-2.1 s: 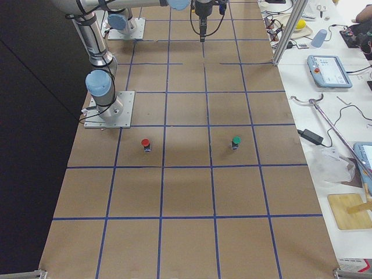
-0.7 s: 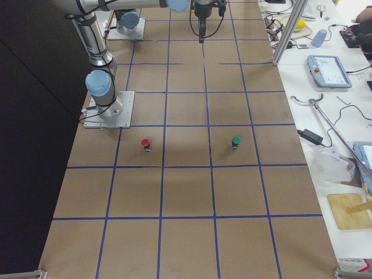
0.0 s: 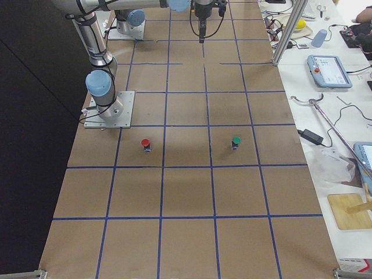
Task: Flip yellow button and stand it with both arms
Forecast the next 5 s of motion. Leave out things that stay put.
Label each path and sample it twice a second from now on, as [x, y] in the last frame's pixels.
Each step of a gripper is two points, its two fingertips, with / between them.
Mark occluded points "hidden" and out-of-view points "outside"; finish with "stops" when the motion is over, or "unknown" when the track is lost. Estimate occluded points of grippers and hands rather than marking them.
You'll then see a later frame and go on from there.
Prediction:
black two-finger gripper: [201, 43]/[202, 36] [201, 43]/[202, 36] [201, 43]/[202, 36] [201, 43]/[202, 36] [201, 43]/[202, 36] [201, 43]/[202, 36] [200, 43]/[200, 35] [191, 28]/[192, 21] [185, 16]/[186, 10] [184, 9]/[186, 3] [189, 9]/[191, 4]

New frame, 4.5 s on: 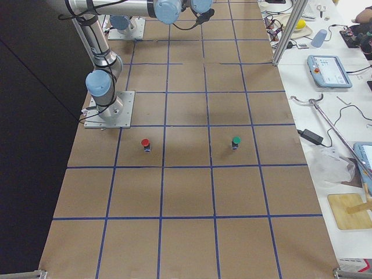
yellow push button: hidden hidden hidden hidden hidden hidden hidden hidden [190, 29] [186, 52] [183, 75]
black two-finger gripper: [184, 9]/[186, 3] [189, 9]/[191, 4] [192, 9]/[194, 4] [191, 6]/[192, 2] [189, 5]/[191, 2] [187, 4]/[188, 1] [187, 12]/[189, 10] [188, 22]/[189, 19] [187, 32]/[189, 30] [184, 54]/[187, 53] [181, 76]/[185, 76]

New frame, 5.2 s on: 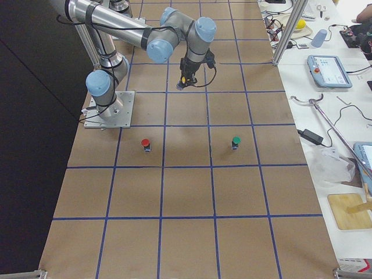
yellow push button: [181, 84] [186, 104] [190, 121] [194, 129] [194, 138] [190, 143] stops
black two-finger gripper: [180, 84]/[184, 85] [183, 104]/[189, 106] [187, 120]/[194, 122] [191, 128]/[198, 128] [190, 138]/[197, 137] [187, 143]/[194, 142] [185, 140]/[202, 137] [188, 130]/[211, 126] [201, 100]/[221, 100] [205, 68]/[223, 73] [208, 40]/[223, 49]

